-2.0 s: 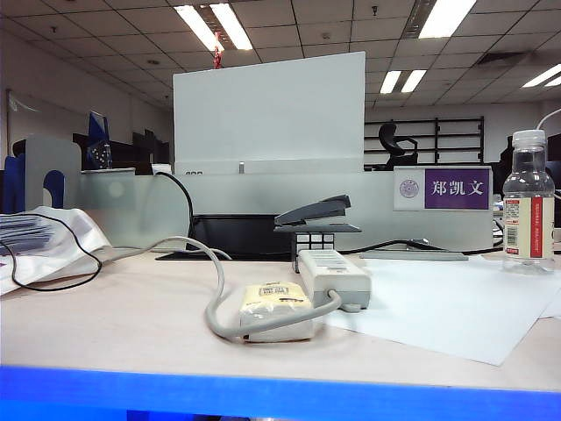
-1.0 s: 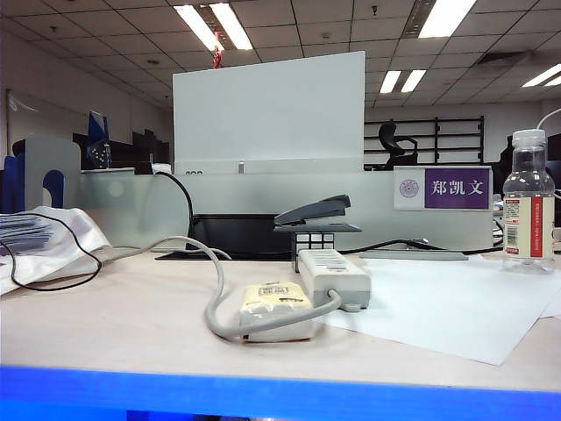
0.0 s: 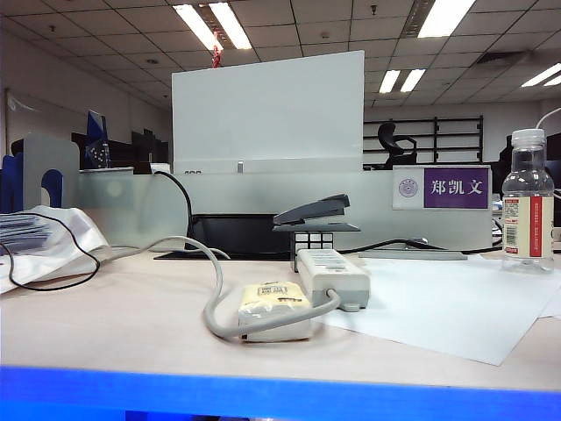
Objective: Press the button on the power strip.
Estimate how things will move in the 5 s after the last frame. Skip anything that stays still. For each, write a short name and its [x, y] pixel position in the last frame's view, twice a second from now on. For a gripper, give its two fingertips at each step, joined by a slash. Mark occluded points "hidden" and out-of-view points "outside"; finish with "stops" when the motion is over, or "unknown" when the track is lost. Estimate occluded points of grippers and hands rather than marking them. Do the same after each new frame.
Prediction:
robot's left gripper: outside [21, 1]/[21, 1] [181, 124]/[181, 124] [298, 186]/[298, 186] [333, 232]/[333, 232] [328, 229]/[328, 229] [332, 230]/[332, 230] [335, 255]/[335, 255] [347, 250]/[347, 250] [348, 262]/[348, 262] [351, 265]/[351, 265]

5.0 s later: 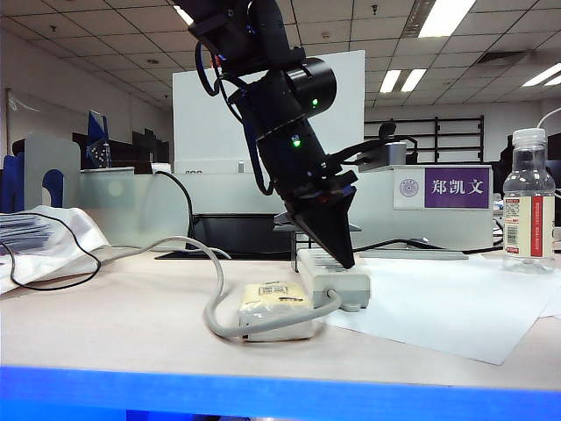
yellow tissue pack: [276, 312] [276, 312] [276, 312] [276, 312] [276, 312] [276, 312] [276, 312] [276, 312] [276, 312] [273, 312] [264, 310]
robot's left gripper: [351, 265]/[351, 265] [340, 245]/[340, 245] [339, 247]/[339, 247] [340, 250]/[340, 250] [340, 257]/[340, 257] [340, 258]/[340, 258] [340, 265]/[340, 265] [347, 273]/[347, 273] [337, 278]/[337, 278] [319, 272]/[319, 272] [312, 261]/[312, 261]

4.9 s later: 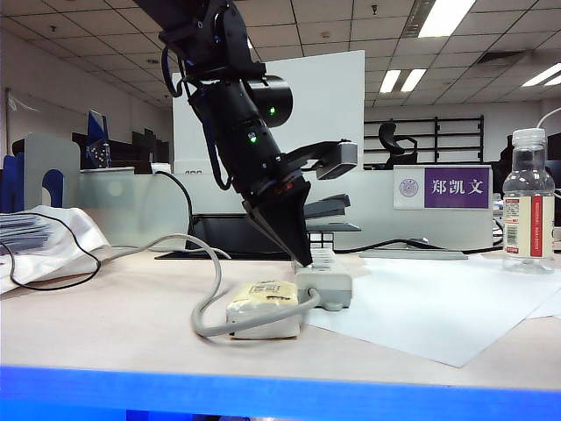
robot's left gripper: [311, 262]/[311, 262] [326, 263]/[326, 263] [323, 263]/[323, 263] [325, 248]/[325, 248] [323, 248]/[323, 248] [321, 249]/[321, 249] [319, 260]/[319, 260] [319, 264]/[319, 264] [327, 271]/[327, 271] [329, 202]/[329, 202] [313, 189]/[313, 189]

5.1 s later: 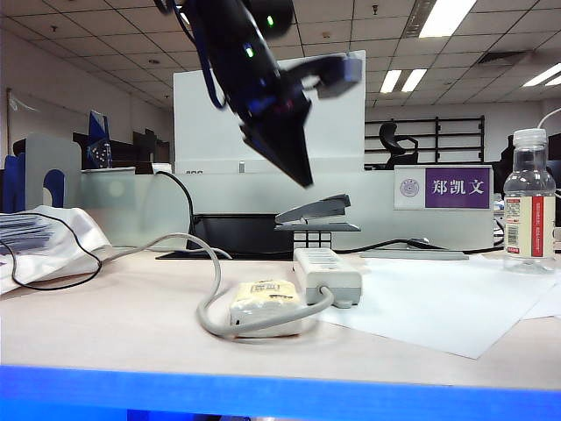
robot's left gripper: [308, 183]/[308, 183] [214, 72]/[214, 72] [57, 41]/[57, 41] outside [6, 152]/[6, 152] [4, 168]/[4, 168] outside outside outside stops

